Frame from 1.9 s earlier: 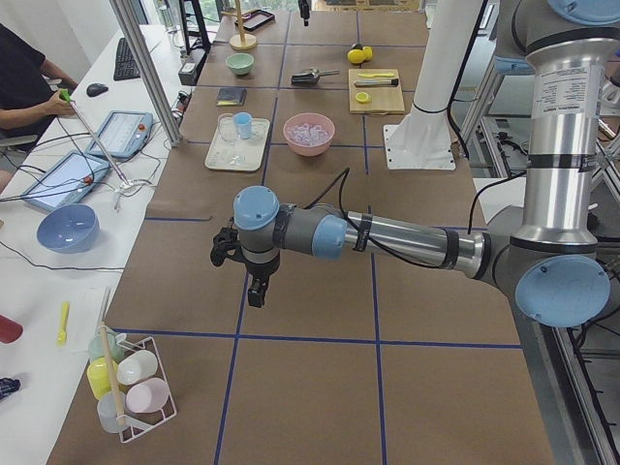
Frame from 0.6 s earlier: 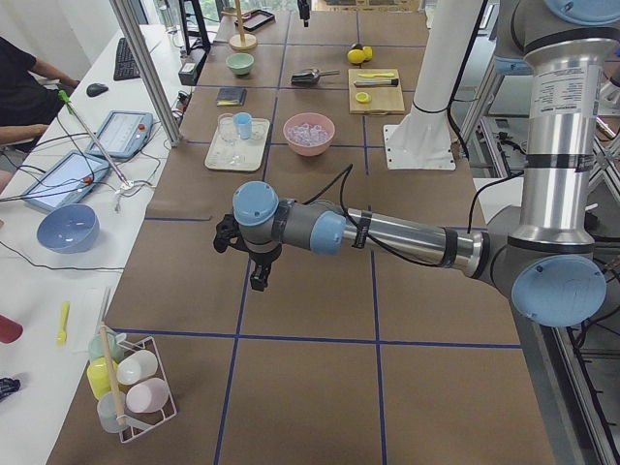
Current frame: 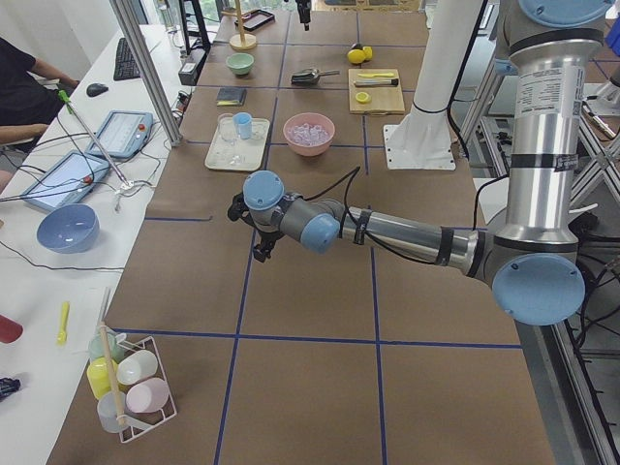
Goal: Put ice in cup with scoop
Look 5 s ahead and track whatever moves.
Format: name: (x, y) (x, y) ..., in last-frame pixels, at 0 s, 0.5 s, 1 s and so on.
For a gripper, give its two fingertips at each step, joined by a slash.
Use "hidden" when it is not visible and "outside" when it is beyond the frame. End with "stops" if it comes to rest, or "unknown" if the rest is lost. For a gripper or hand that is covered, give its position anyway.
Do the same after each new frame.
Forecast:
robot's left gripper: (268, 254)/(286, 229) (280, 221)/(300, 202) (286, 188)/(308, 175) (296, 171)/(318, 163) (303, 168)/(325, 162) (303, 168)/(325, 162) stops
robot's right gripper: (308, 30)/(304, 24) (309, 32)/(304, 25) (309, 33)/(305, 27) (312, 38)/(309, 31) (321, 44)/(320, 37) (327, 62)/(329, 55) (329, 76)/(331, 67) (331, 82)/(333, 71) (332, 81)/(334, 71) (332, 81)/(334, 74) (332, 80)/(333, 77)

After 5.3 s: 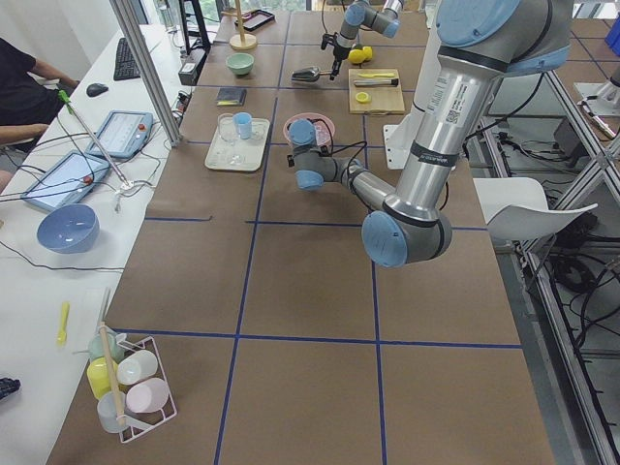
metal ice scoop: (310, 75) (309, 71) (309, 74) (309, 77) (309, 79) (309, 82) (310, 84) (314, 88) (316, 91) (317, 95) (317, 99)
robot's right gripper: (332, 79)/(333, 77) (333, 74)/(333, 72) (333, 70)/(332, 68) (333, 73)/(330, 71) (330, 74)/(327, 72) (326, 70)/(322, 69) (325, 67)/(321, 65) (327, 65)/(323, 64) (328, 66)/(323, 65) stops

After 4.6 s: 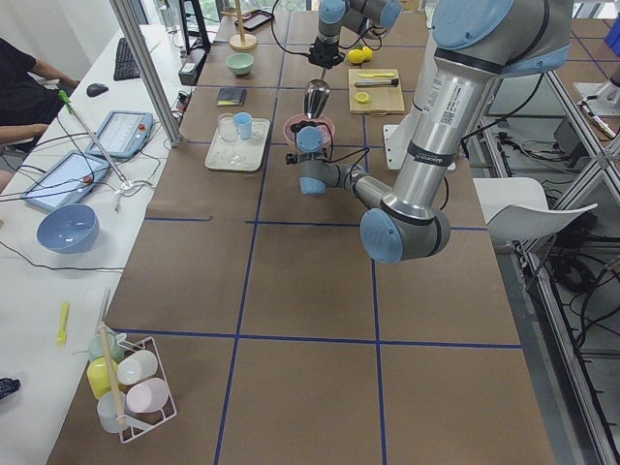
metal ice scoop: (317, 96) (317, 99) (318, 103) (319, 106) (320, 109) (320, 111) (318, 112) stops
robot's right gripper: (329, 68)/(324, 66) (330, 70)/(325, 69) (330, 74)/(325, 73) (332, 79)/(327, 78) (332, 86)/(327, 85) (329, 89)/(324, 88) (327, 94)/(322, 92) (327, 95)/(323, 94) (328, 98)/(324, 97) (328, 100)/(324, 100) (329, 103)/(324, 102)

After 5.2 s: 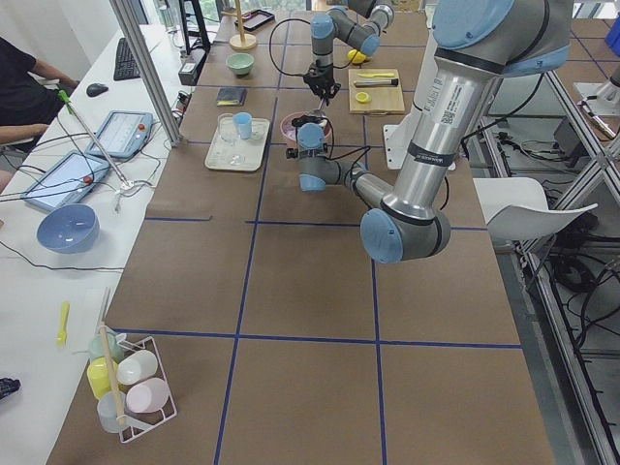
metal ice scoop: (316, 115) (316, 115) (315, 115) (312, 114) (312, 113) (316, 113) (321, 113) (318, 109) (311, 102) (302, 95) (287, 89)
clear ice cube: hidden hidden hidden hidden hidden hidden hidden hidden hidden (290, 117) (280, 140)
robot's right gripper: (328, 105)/(324, 104) (328, 104)/(324, 104) (328, 106)/(324, 105) (325, 105)/(321, 104) (323, 105)/(319, 104) (328, 107)/(324, 106) (336, 108)/(331, 107) (337, 106)/(333, 105) (335, 99)/(331, 98) (322, 82)/(318, 80) (314, 77)/(311, 75)

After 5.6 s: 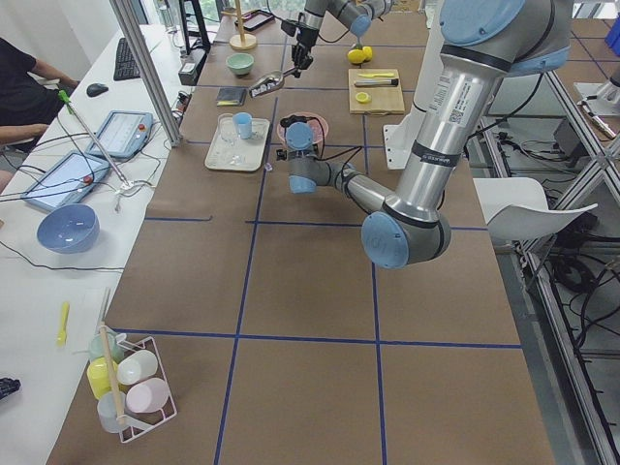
metal ice scoop: (270, 82) (261, 88) (258, 91) (257, 92) (256, 93) (256, 92) (262, 82) (268, 72) (278, 66) (288, 57) (296, 65)
robot's left gripper: (286, 158)/(308, 154) (284, 159)/(307, 155) (283, 160)/(306, 156) (283, 161)/(306, 157) (283, 162)/(306, 158) (283, 162)/(306, 158) (272, 169)/(295, 163) (250, 193)/(273, 185) (235, 225)/(257, 212) (237, 267)/(257, 248) (248, 294)/(265, 271)
robot's right gripper: (297, 78)/(294, 76) (288, 84)/(286, 81) (285, 84)/(283, 81) (283, 83)/(281, 80) (283, 82)/(280, 79) (280, 80)/(277, 77) (284, 70)/(281, 68) (293, 64)/(292, 61) (302, 61)/(301, 59) (309, 56)/(310, 54) (317, 64)/(317, 62)

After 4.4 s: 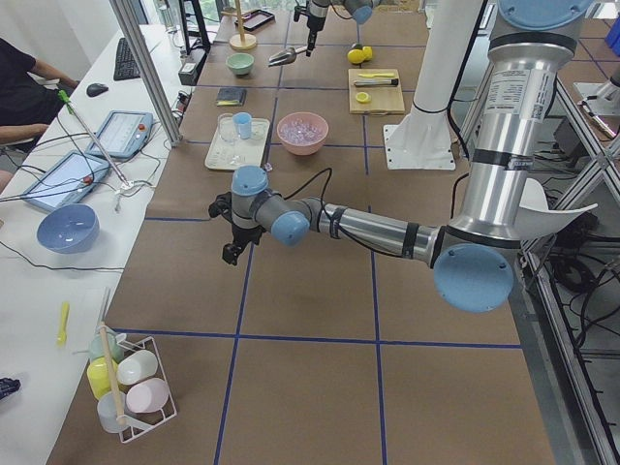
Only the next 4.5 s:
metal ice scoop: (287, 56) (295, 64) (304, 72) (306, 74) stops
robot's left gripper: (235, 262)/(255, 244) (247, 293)/(265, 270) (255, 295)/(270, 270) (256, 292)/(271, 267) (254, 287)/(269, 263) (253, 286)/(267, 262) (247, 289)/(261, 263) (249, 298)/(258, 268) (255, 310)/(262, 278) (258, 312)/(264, 280)
robot's right gripper: (309, 56)/(309, 54) (316, 63)/(316, 61) (326, 73)/(326, 71) (328, 76)/(328, 74) (328, 78)/(328, 75) (329, 79)/(330, 70) (327, 68)/(328, 59) (312, 42)/(312, 33) (304, 20)/(303, 13) (304, 11)/(301, 3)

